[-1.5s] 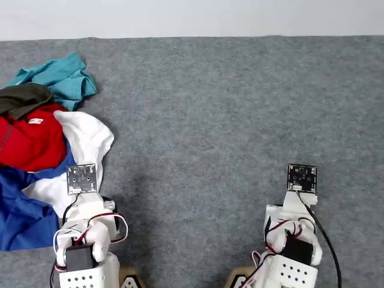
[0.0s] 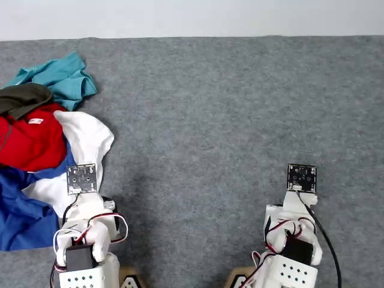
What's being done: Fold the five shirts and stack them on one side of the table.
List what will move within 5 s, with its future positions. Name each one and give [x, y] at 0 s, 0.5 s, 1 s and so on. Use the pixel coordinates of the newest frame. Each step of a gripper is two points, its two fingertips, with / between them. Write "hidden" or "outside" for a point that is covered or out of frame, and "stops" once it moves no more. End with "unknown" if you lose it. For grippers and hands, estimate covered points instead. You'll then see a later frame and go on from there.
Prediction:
left gripper: [88, 203]/[92, 203] [88, 203]/[92, 203] [88, 203]/[92, 203] [88, 203]/[92, 203] [88, 203]/[92, 203] [89, 202]/[94, 202] [88, 190]/[94, 190] [84, 172]/[91, 171] [75, 153]/[83, 151] [44, 141]/[54, 139] [21, 163]/[39, 158]

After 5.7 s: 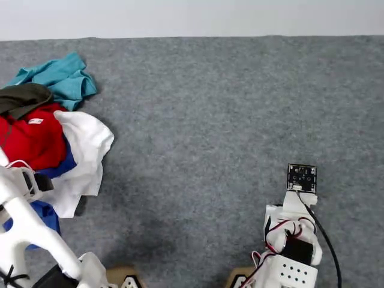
blue printed T-shirt: [27, 204] [27, 203] [28, 202] [29, 196] [39, 165] [70, 118] [99, 96] [146, 81] [211, 77] [219, 116] [184, 142]
red shirt: [30, 139] [30, 139] [30, 140] [33, 138] [45, 130] [60, 122] hidden [60, 122] stops
white shirt: [74, 163] [74, 163] [74, 164] [76, 163] [83, 161] [87, 168] hidden [79, 166] stops
left gripper: [9, 189]/[48, 180] [9, 187]/[36, 180] [9, 185]/[24, 181] [10, 175]/[15, 173] [18, 128]/[25, 126] [32, 64]/[43, 61] [55, 17]/[71, 13] [116, 0]/[131, 0] [207, 2]/[219, 2] [207, 43]/[214, 43] [148, 102]/[154, 104]

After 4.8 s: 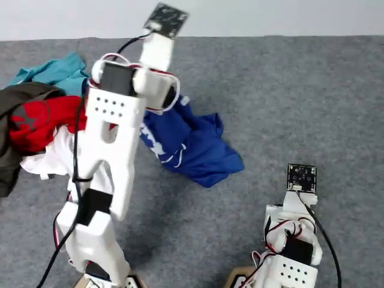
blue printed T-shirt: [187, 141] [180, 143] [173, 147] [165, 151] [159, 155] [159, 156] [159, 158] [159, 158] [160, 157] [172, 143] [185, 128]
left gripper: [156, 93]/[162, 95] [136, 115]/[141, 117] [117, 131]/[123, 133] [99, 148]/[105, 149] [84, 161]/[90, 163] [85, 165]/[91, 166] [85, 168]/[91, 169] [85, 168]/[91, 169] [85, 168]/[93, 169] [90, 160]/[100, 162] [94, 153]/[106, 155]
right gripper: [289, 207]/[294, 208] [289, 207]/[294, 208] [276, 195]/[281, 195] [263, 183]/[268, 182] [247, 169]/[254, 167] [223, 146]/[233, 140] [199, 123]/[213, 114] [188, 132]/[201, 123] [191, 129]/[195, 126] [207, 110]/[211, 107] [223, 90]/[228, 87]

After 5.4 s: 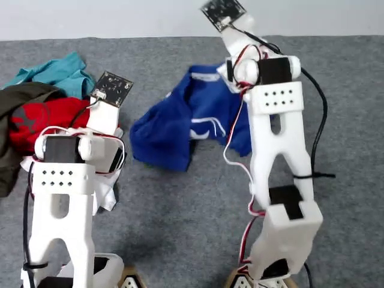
blue printed T-shirt: [195, 117] [187, 112] [187, 119] [183, 125] [175, 143] [171, 153] [170, 152] [170, 152] [170, 152] [170, 152] [168, 147]
left gripper: [98, 147]/[112, 150] [94, 143]/[108, 145] [55, 149]/[70, 148] [31, 155]/[47, 151] [28, 156]/[44, 151] [69, 164]/[85, 165] [138, 177]/[152, 189] [179, 193]/[190, 210] [182, 211]/[192, 229] [192, 218]/[197, 223] [170, 192]/[174, 196]
right gripper: [236, 75]/[241, 72] [206, 81]/[211, 77] [142, 125]/[146, 120] [111, 146]/[116, 138] [128, 135]/[138, 122] [190, 124]/[204, 113] [267, 122]/[283, 118] [299, 138]/[316, 136] [300, 139]/[317, 137] [300, 139]/[317, 137] [301, 135]/[318, 133]

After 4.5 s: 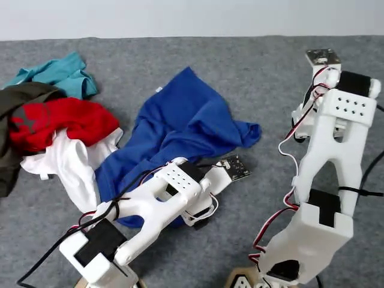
blue printed T-shirt: [170, 152] [168, 147] [160, 148] [150, 151] [144, 154] stops
left gripper: [192, 218]/[197, 223] [170, 192]/[174, 196] [125, 181]/[130, 183] [74, 173]/[79, 173] [45, 171]/[51, 170] [46, 173]/[52, 172] stops
right gripper: [300, 139]/[317, 137] [301, 135]/[318, 133] [272, 147]/[288, 140] [236, 163]/[250, 150] [207, 179]/[220, 162] [197, 186]/[206, 172] [197, 158]/[205, 149] [196, 161]/[205, 150] [194, 173]/[205, 159] [192, 185]/[204, 168] [193, 181]/[199, 173]

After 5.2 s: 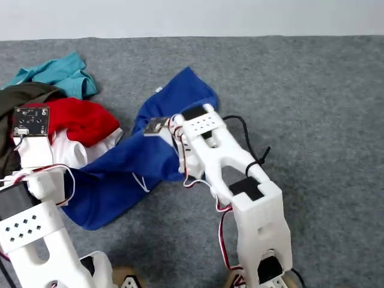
blue printed T-shirt: [144, 154] [143, 151] [126, 135] [144, 117] [168, 165] [172, 156] [166, 167] [178, 207] [178, 211] [167, 187] [179, 183]
left gripper: [48, 173]/[54, 172] [45, 168]/[51, 167] [35, 120]/[42, 118] [9, 78]/[21, 75] [0, 129]/[0, 126] [0, 153]/[0, 150] [0, 160]/[0, 157] [0, 198]/[0, 195] outside [33, 116]/[46, 115] [79, 98]/[88, 99]
right gripper: [193, 177]/[197, 173] [203, 163]/[206, 159] [226, 102]/[230, 98] [289, 81]/[297, 77] [357, 129]/[371, 126] [364, 135]/[379, 132] [368, 137]/[382, 135] [368, 152]/[383, 151] [335, 164]/[348, 162] [285, 145]/[293, 142] [280, 132]/[287, 129]

